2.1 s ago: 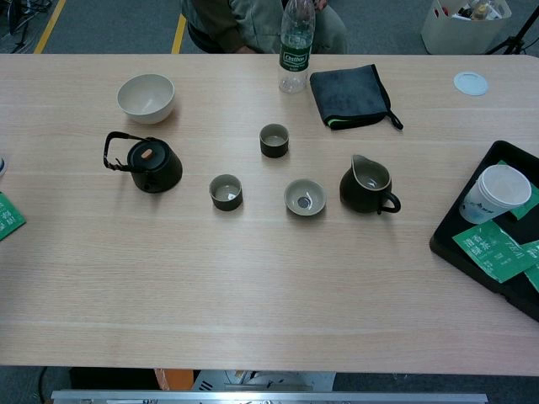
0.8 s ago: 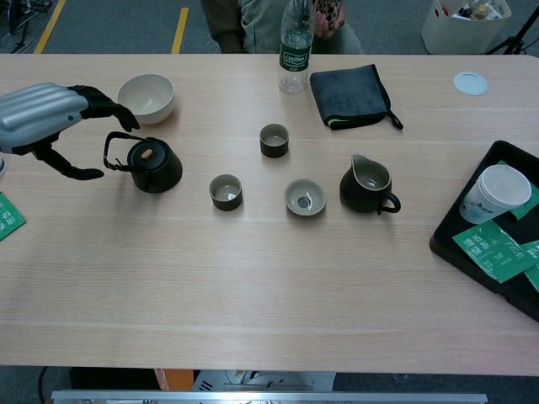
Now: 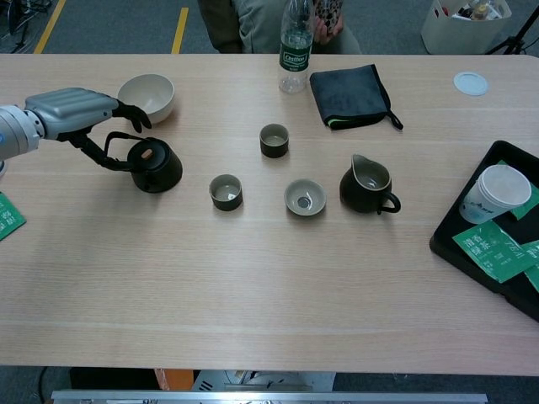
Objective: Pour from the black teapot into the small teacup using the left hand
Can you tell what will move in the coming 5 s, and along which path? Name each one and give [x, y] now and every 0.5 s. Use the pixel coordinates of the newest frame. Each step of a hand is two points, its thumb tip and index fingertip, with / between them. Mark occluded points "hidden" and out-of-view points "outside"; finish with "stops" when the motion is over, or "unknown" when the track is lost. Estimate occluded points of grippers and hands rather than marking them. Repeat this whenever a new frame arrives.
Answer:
black teapot: [150, 163] [145, 164] [136, 168] [133, 175] [136, 177] [136, 177] [137, 173] [138, 167] [139, 163] stops
five-fingered robot hand: [132, 167]/[141, 132] [119, 172]/[120, 141] [91, 187]/[94, 159] [83, 208]/[91, 181] [86, 191]/[112, 149] [111, 198]/[141, 141] [115, 185]/[141, 128] [117, 155]/[136, 102] [124, 141]/[135, 96] [133, 144]/[134, 109] [152, 137]/[139, 115]

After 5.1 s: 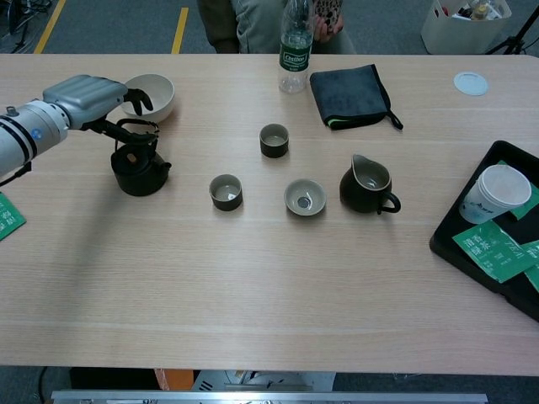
black teapot: [140, 162] [139, 164] [137, 169] [136, 173] [136, 174] [136, 174] [136, 175] [135, 177] [133, 179] stops
five-fingered robot hand: [155, 136]/[140, 115] [155, 142]/[135, 123] [155, 145]/[131, 131] [152, 152]/[127, 138] [152, 163]/[127, 146] [156, 170]/[128, 152] [160, 172]/[127, 155] [163, 175]/[128, 158] [163, 177]/[127, 159] [160, 181]/[127, 162] [151, 186]/[120, 168]

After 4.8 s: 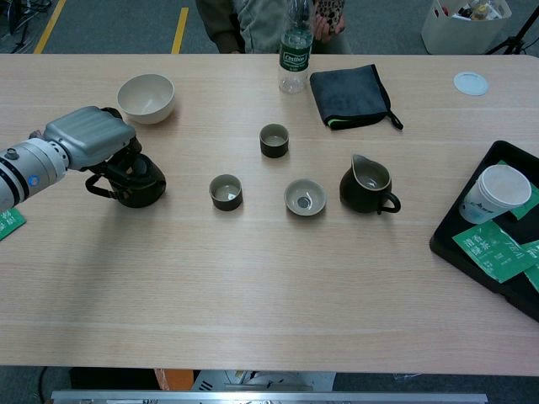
five-fingered robot hand: [154, 182]/[122, 165] [146, 194]/[115, 174] [131, 200]/[105, 183] [114, 197]/[113, 185] [112, 188]/[115, 176] [118, 181]/[120, 167] [126, 174]/[133, 155] [136, 169]/[146, 143] [138, 167]/[161, 130] [132, 171]/[154, 128] [122, 176]/[135, 135]
human hand on the right: [344, 17]/[328, 40] [340, 16]/[325, 38] [339, 20]/[323, 40] [338, 21]/[321, 41] [338, 21]/[321, 41] [337, 22]/[321, 42] [337, 24]/[320, 44] [337, 23]/[320, 44] [337, 19]/[325, 37] [332, 9]/[340, 13] outside
human hand on the left: outside [243, 52]/[237, 60] [237, 53]/[232, 61] [236, 53]/[231, 61] [233, 54]/[230, 61] [231, 54]/[227, 61] outside outside outside [273, 12]/[275, 20] outside

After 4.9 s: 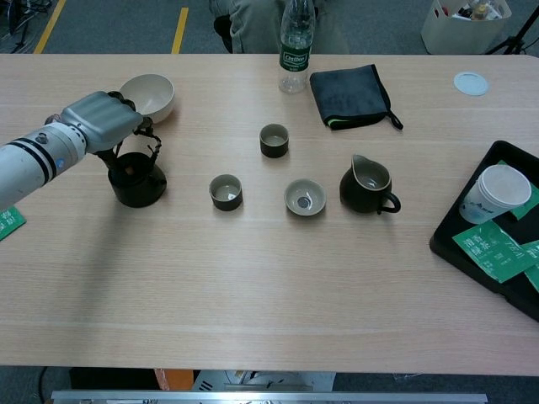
black teapot: [137, 173] [135, 178] [134, 180] [134, 181] [134, 180] [132, 176] [120, 166] [108, 159] [113, 151] [129, 148] [146, 144]
five-fingered robot hand: [122, 175]/[137, 133] [120, 180]/[128, 142] [118, 183]/[122, 151] [120, 181]/[122, 156] [129, 170]/[123, 157] [139, 157]/[118, 155] [152, 145]/[107, 142] [143, 131]/[95, 132] [134, 123]/[93, 122] [148, 121]/[108, 119] [167, 123]/[129, 120]
human hand on the right: outside [345, 33]/[352, 45] [343, 30]/[351, 40] [348, 33]/[357, 36] outside outside outside outside [371, 11]/[378, 18] [340, 34]/[346, 40] [315, 50]/[321, 57]

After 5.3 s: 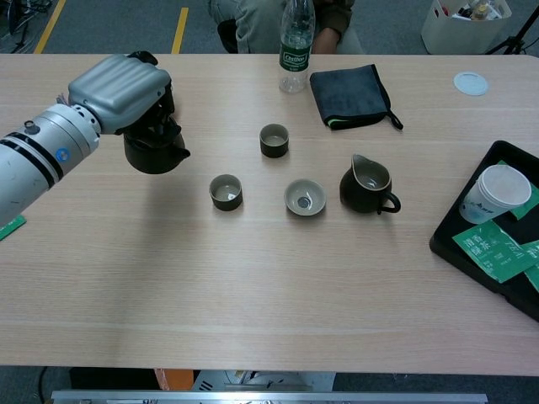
black teapot: [155, 141] [164, 143] [177, 147] [188, 147] [191, 147] [193, 149] [196, 150] [197, 151] [197, 149] [192, 146] [167, 135]
five-fingered robot hand: [179, 128]/[143, 122] [190, 132]/[155, 126] [205, 138]/[170, 132] [217, 144]/[182, 137] [221, 147]/[187, 139] [223, 150]/[190, 142] [226, 153]/[193, 144] [227, 154]/[195, 145] [226, 151]/[194, 143] [219, 143]/[185, 135] [189, 122]/[156, 117]

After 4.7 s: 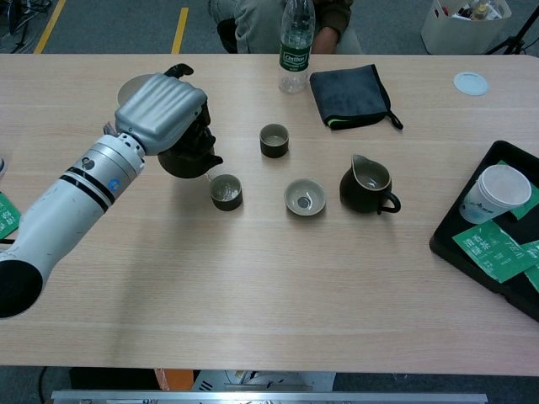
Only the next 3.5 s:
black teapot: [188, 145] [152, 129] [125, 146] [121, 159] [122, 160] [125, 161] stops
five-fingered robot hand: [214, 138]/[179, 130] [172, 111]/[141, 109] [140, 129]/[115, 127] [136, 145]/[112, 142] [136, 146]/[111, 143] [141, 136]/[123, 141] [123, 103]/[116, 90] [40, 87]/[32, 56]
human hand on the right: [314, 50]/[321, 57] [314, 50]/[321, 57] [314, 50]/[321, 57] [314, 50]/[321, 57] [314, 50]/[321, 57] [319, 52]/[330, 56] [330, 19]/[335, 29] [322, 10]/[325, 20]

